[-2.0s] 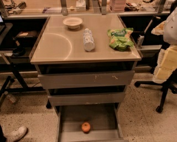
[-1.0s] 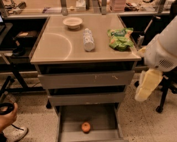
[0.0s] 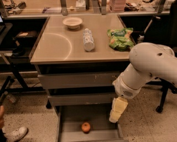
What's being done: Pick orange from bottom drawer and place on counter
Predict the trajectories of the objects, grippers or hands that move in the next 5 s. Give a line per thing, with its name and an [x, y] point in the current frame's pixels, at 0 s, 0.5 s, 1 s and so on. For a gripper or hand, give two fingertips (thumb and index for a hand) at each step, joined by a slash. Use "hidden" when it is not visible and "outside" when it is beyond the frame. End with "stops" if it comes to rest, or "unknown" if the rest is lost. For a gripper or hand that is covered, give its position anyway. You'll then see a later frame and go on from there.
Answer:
robot gripper with yellow fingers: [112, 121]/[113, 83] [104, 126]/[106, 92] [92, 132]/[96, 103] [91, 131]/[96, 103] [90, 128]/[96, 104] [89, 128]/[96, 105] [88, 130]/[95, 109] [88, 131]/[94, 111] [89, 131]/[94, 113] [90, 132]/[93, 113] [90, 132]/[92, 114]
human hand: [2, 106]/[0, 114] [13, 105]/[9, 110] outside [13, 99]/[9, 105] [19, 100]/[14, 106] [8, 101]/[6, 107] [11, 99]/[8, 106] outside outside [6, 103]/[4, 110] [4, 108]/[3, 114]

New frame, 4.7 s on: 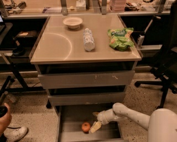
robot gripper with yellow fingers: [90, 132]/[93, 113] [90, 133]/[92, 114] [90, 133]/[92, 114] [88, 134]/[90, 114] [87, 135]/[89, 115] [87, 136]/[89, 116] [87, 136]/[89, 117] [85, 136]/[88, 117] [84, 136]/[86, 118] [82, 134]/[85, 121] [82, 133]/[83, 122]
human hand: [6, 103]/[4, 110] [3, 110]/[3, 116] [0, 116]/[1, 121] [0, 109]/[1, 117] [2, 109]/[1, 115] [3, 107]/[2, 112] [2, 102]/[1, 108] [4, 102]/[2, 109] [4, 105]/[2, 111] [1, 108]/[1, 113] outside

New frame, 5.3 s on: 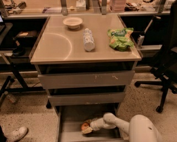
orange: [85, 127] [85, 127] [85, 126] [82, 124] [82, 123] [78, 121] [73, 117] [72, 115] [71, 111] [69, 108] [68, 106]
robot gripper with yellow fingers: [82, 133]/[83, 123] [82, 132]/[83, 122] [81, 131]/[83, 121] [78, 130]/[80, 119] [77, 129]/[79, 118] [73, 127]/[75, 115] [68, 124]/[70, 111] [67, 122]/[69, 110] [65, 119]/[67, 106] [64, 115]/[65, 101] [62, 114]/[64, 100]

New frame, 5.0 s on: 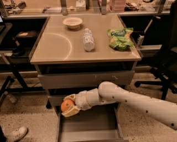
orange: [68, 106] [64, 98] [59, 87] [60, 83] [58, 71] [57, 58] [56, 47] [55, 42] [54, 42] [53, 42] [52, 43]
robot gripper with yellow fingers: [62, 114]/[64, 100] [58, 107]/[59, 91] [53, 97]/[54, 80] [54, 93]/[54, 76] [53, 80]/[53, 65] [52, 67]/[53, 51] [53, 56]/[54, 40] [52, 51]/[54, 35] [51, 49]/[53, 35] [50, 49]/[52, 35] [49, 50]/[51, 36]

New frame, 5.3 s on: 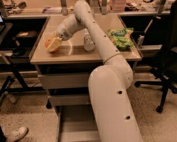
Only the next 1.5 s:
robot gripper with yellow fingers: [48, 50]/[51, 36] [49, 52]/[51, 35] [50, 53]/[52, 34] [51, 54]/[52, 34]

